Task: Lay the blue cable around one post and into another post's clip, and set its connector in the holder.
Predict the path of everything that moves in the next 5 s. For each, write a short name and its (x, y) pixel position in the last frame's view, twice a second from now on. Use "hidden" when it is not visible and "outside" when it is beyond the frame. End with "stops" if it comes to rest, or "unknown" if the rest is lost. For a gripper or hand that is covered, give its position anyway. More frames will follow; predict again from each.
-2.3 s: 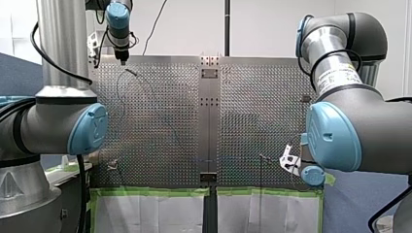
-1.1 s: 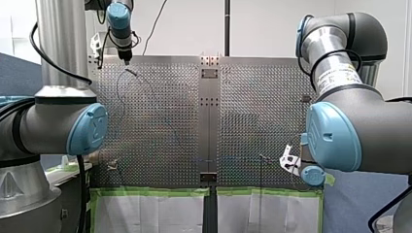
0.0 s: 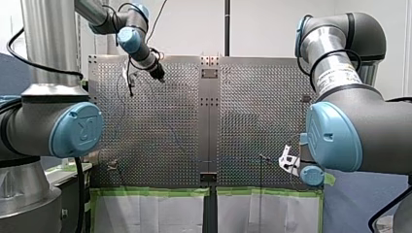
robot's left gripper: (161, 76) (177, 103) (180, 130) (190, 139) (190, 150) (188, 158) (191, 163) (191, 176) (191, 177) (202, 161) (204, 162)
robot's right gripper: (300, 164) (301, 166) (307, 167) (301, 168) (297, 167) (296, 166) (294, 166) (291, 165) stops

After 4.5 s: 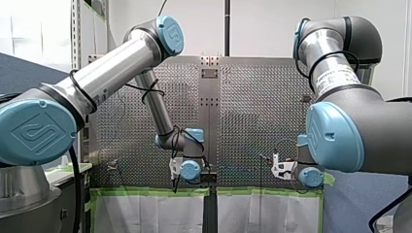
robot's left gripper: (202, 161) (204, 162) (205, 158) (205, 158) (203, 165) (201, 174) (199, 171) (198, 171) (194, 172) (191, 172) (186, 171)

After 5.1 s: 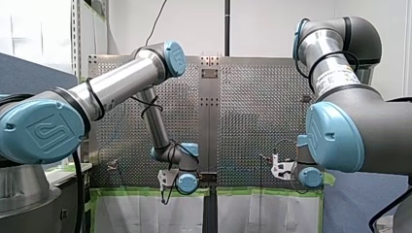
robot's left gripper: (186, 171) (186, 170) (190, 171) (196, 171) stops

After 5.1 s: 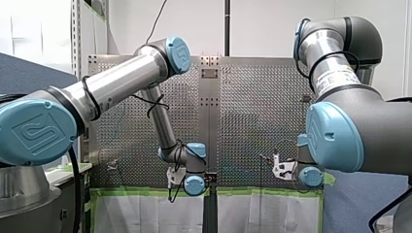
blue cable: (180, 144) (180, 144) (180, 144) (182, 143) (187, 141) (193, 139) (198, 138) (200, 137) stops
robot's left gripper: (196, 169) (197, 169) (197, 169) (199, 169) (208, 167) (222, 163) (229, 166) (231, 165) (231, 166) (227, 165) (225, 166)
robot's right gripper: (291, 165) (291, 166) (291, 165) (293, 167) (300, 168) (303, 167) (305, 167) (308, 165) (304, 163) (304, 164) (298, 164)

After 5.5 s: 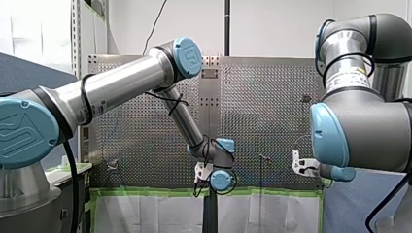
robot's left gripper: (225, 170) (227, 165) (227, 166) (232, 167) (237, 167) (236, 166) (238, 170) (238, 172) (238, 172) (237, 167) (237, 166)
robot's right gripper: (297, 165) (304, 164) (317, 165) (326, 166) (325, 164) (324, 162) (324, 161) (324, 160) (325, 160) (327, 161) (326, 157)

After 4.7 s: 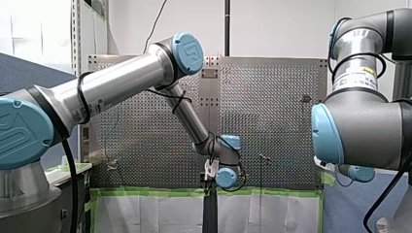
robot's right gripper: (327, 159) (326, 156) (323, 153) (325, 154) (325, 155) (320, 155) (320, 154) (320, 154) (320, 159) stops

